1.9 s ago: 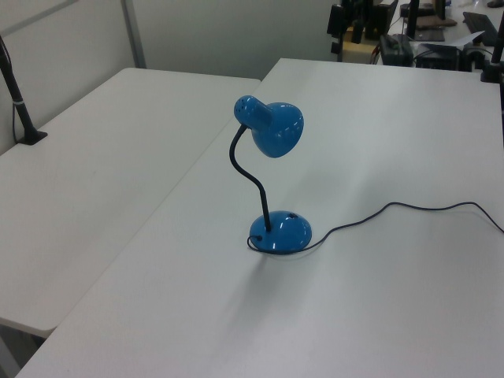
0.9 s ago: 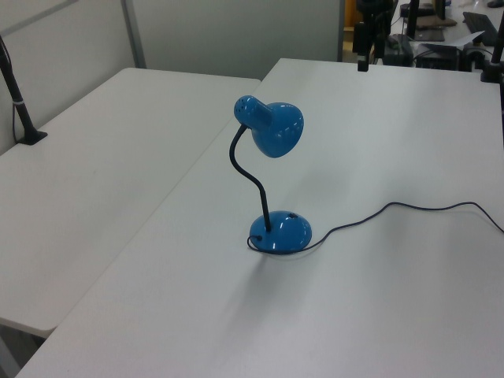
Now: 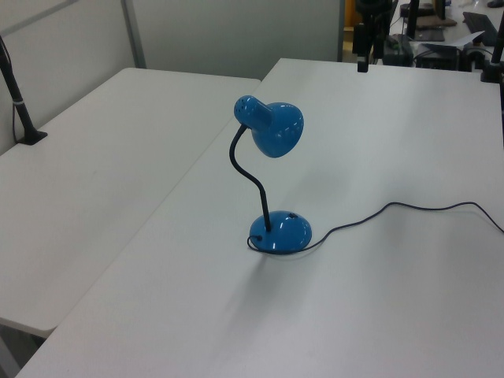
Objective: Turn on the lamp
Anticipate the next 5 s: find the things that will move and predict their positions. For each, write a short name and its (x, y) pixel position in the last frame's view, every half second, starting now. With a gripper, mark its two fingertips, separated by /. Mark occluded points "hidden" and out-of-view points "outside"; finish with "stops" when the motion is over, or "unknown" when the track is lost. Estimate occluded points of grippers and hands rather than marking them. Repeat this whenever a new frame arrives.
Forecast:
gripper: (378, 59)/(364, 72) (378, 60)/(363, 73) (376, 65)/(363, 76) (369, 78)/(369, 78) (345, 97)/(345, 97) (334, 114)/(334, 114) (311, 147)/(311, 147) (302, 176)/(302, 177) (304, 187)/(303, 187) (316, 186)/(317, 187) (311, 173)/(314, 175)

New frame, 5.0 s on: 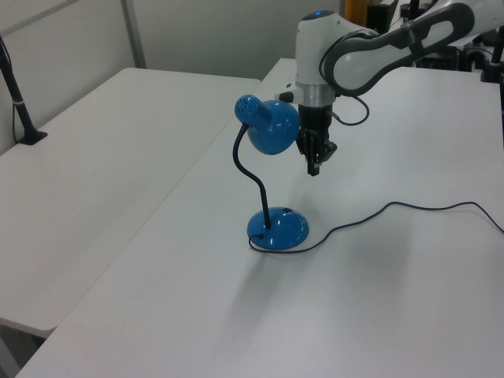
gripper: (312, 173)/(315, 175) (303, 177)/(303, 177) (303, 184)/(303, 184) (300, 198)/(300, 198) (291, 203)/(291, 203) (287, 209)/(287, 209) (286, 210)/(286, 210) (285, 210)/(285, 210) (284, 211)/(284, 211) (287, 182)/(287, 182) (327, 137)/(328, 137)

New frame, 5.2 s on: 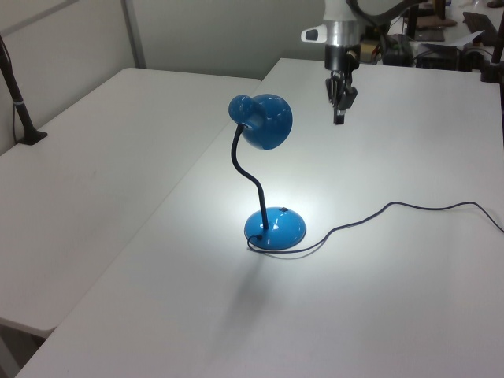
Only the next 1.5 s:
gripper: (338, 125)/(339, 126) (361, 83)/(353, 94) (370, 74)/(354, 87) (377, 75)/(363, 89)

